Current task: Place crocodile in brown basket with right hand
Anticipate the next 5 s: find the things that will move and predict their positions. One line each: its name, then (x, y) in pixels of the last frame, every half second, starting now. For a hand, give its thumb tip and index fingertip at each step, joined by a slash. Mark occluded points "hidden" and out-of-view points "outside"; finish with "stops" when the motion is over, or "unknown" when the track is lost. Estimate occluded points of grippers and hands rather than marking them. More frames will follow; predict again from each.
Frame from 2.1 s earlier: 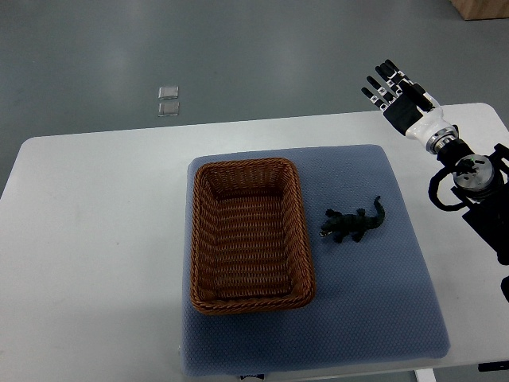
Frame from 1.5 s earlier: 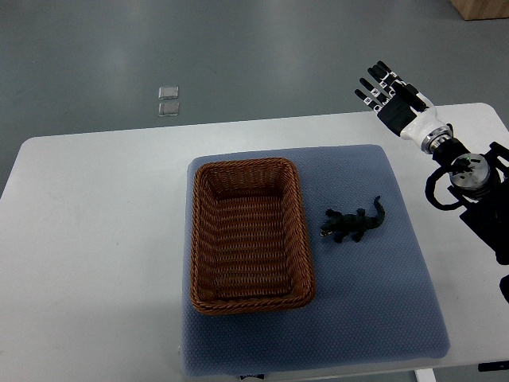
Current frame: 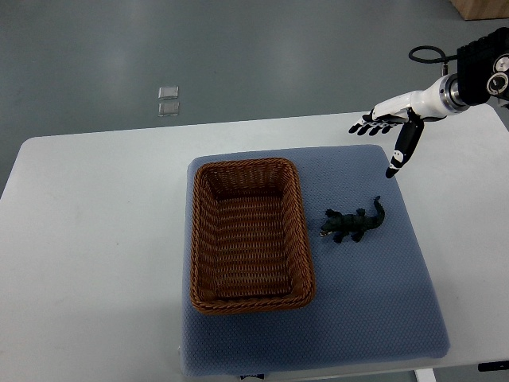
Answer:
dark green toy crocodile: (354, 223) (354, 223) (354, 223) (354, 223) (354, 223) (354, 223) (354, 224) (355, 222) (358, 219) (363, 215) (364, 214)
white and black robot hand: (389, 175)/(351, 131) (372, 195)/(330, 152) (365, 212)/(319, 171) (370, 223)/(323, 188) (369, 231)/(326, 201) (368, 236)/(330, 214) (364, 232)/(333, 219) (362, 230)/(334, 218) (367, 218)/(343, 209) (377, 195)/(360, 192) (381, 188)/(365, 187)

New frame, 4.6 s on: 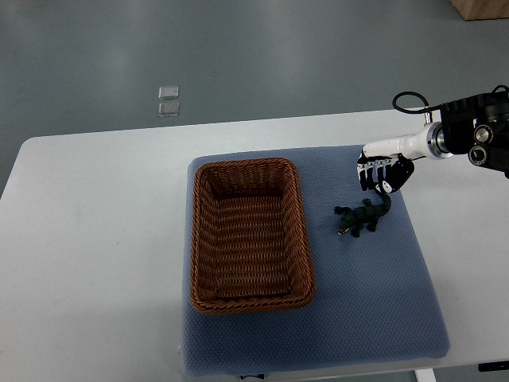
dark green toy crocodile: (364, 214) (364, 214) (364, 214) (364, 214) (364, 214) (364, 214) (365, 215) (370, 208) (376, 184) (377, 148) (352, 146)
white and black robot hand: (379, 190)/(363, 189) (381, 188)/(365, 186) (382, 182)/(365, 180) (380, 190)/(349, 174) (371, 217)/(324, 181) (368, 229)/(326, 196) (376, 229)/(343, 208) (379, 221)/(352, 202) (385, 197)/(360, 177) (389, 161)/(362, 140) (365, 158)/(337, 137)

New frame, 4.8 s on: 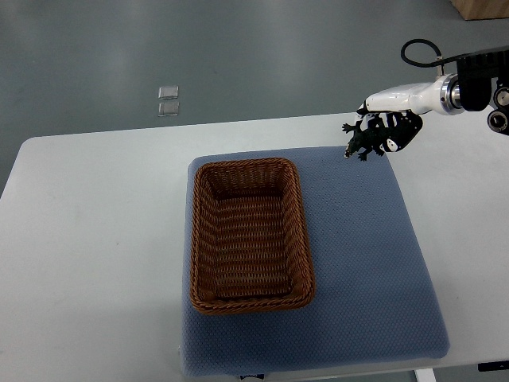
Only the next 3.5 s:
dark green toy crocodile: (371, 136) (324, 160) (276, 183) (239, 204) (242, 213) (245, 222) stops
white and black robot hand: (385, 149)/(357, 127) (336, 171)/(308, 151) (287, 194)/(259, 175) (246, 205)/(219, 184) (242, 171)/(215, 137) (237, 138)/(212, 90) (293, 81)/(298, 47) (325, 72)/(340, 49)

